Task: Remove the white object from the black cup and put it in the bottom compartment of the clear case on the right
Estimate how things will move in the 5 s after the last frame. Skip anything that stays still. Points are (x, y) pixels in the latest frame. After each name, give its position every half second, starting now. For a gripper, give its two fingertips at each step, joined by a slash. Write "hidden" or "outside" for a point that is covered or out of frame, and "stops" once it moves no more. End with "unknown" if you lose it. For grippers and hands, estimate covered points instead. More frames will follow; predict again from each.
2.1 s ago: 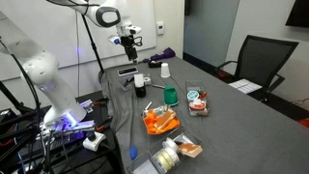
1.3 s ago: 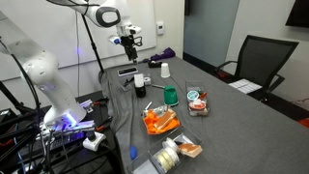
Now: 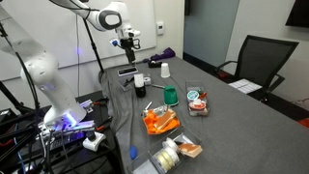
flat white rectangular block: (140, 85) (140, 85) (140, 85) (140, 85) (140, 85) (140, 85) (140, 84) (140, 81) (137, 76) (134, 72) (134, 71)
gripper: (134, 66)/(131, 63) (135, 70)/(134, 67) (137, 73)/(138, 70) (138, 76)/(139, 73) (138, 78)/(139, 76) (139, 80)/(139, 78) (139, 79)/(139, 79) (141, 75)/(141, 75) (140, 69)/(140, 68) (134, 64)/(134, 64) (135, 64)/(135, 64)

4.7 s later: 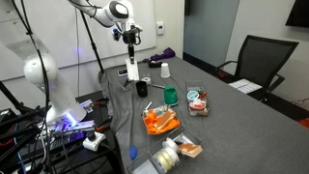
flat white rectangular block: (132, 70) (136, 73) (139, 80) (140, 82) (138, 92) (136, 108) (134, 124) (130, 133) (127, 138) (127, 140) (127, 141)
gripper: (133, 63)/(133, 63) (137, 66)/(136, 66) (139, 75)/(139, 76) (140, 75)/(139, 75) (138, 83)/(138, 84) (138, 98)/(137, 98) (133, 114)/(132, 115) (129, 122)/(128, 123) (126, 127)/(125, 127) (126, 130)/(125, 130) (126, 130)/(125, 130)

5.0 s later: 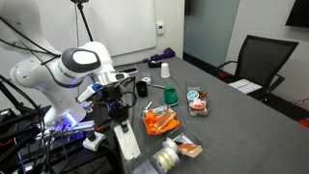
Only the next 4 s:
flat white rectangular block: (127, 141) (129, 139) (134, 143) (139, 151) (140, 158) (142, 165) (142, 170) stops
gripper: (126, 130)/(125, 130) (128, 129)/(127, 129) (132, 133)/(132, 133) (138, 141)/(137, 141) (138, 151)/(137, 151) (142, 157)/(137, 155) (144, 157)/(133, 151) (136, 151)/(126, 143) (135, 134)/(126, 127)

